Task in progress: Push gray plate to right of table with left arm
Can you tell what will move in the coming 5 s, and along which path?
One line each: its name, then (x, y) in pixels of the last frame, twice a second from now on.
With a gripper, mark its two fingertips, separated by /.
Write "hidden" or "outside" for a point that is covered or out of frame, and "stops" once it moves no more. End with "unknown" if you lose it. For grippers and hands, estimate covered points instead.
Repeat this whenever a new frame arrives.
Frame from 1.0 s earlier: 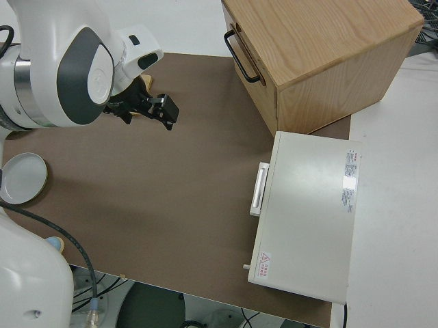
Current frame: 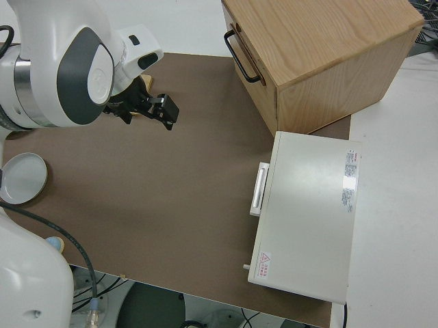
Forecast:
gray plate: (23, 178) (23, 178) (23, 178) (23, 178) (23, 178) (26, 179) (31, 179) (40, 181) (58, 183) (78, 187) (95, 189)
left gripper: outside outside outside outside (4, 180)/(3, 183) (7, 180)/(5, 184) (10, 181)/(8, 184) (18, 182)/(16, 186) (36, 186)/(34, 190) (55, 191)/(53, 195) (72, 194)/(70, 198)

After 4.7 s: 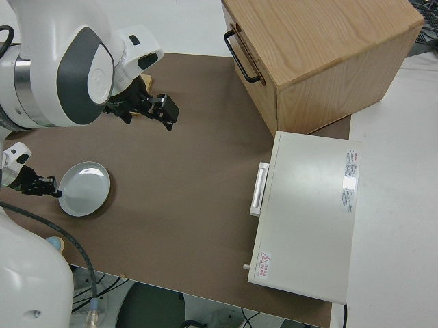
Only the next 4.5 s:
gray plate: (84, 189) (101, 189) (116, 190) (128, 190) (140, 191) stops
left gripper: (61, 193)/(60, 197) (77, 194)/(76, 199) (92, 196)/(90, 200) (103, 196)/(102, 200) (115, 197)/(113, 201) (104, 185)/(93, 193) (93, 173)/(74, 184) outside outside outside

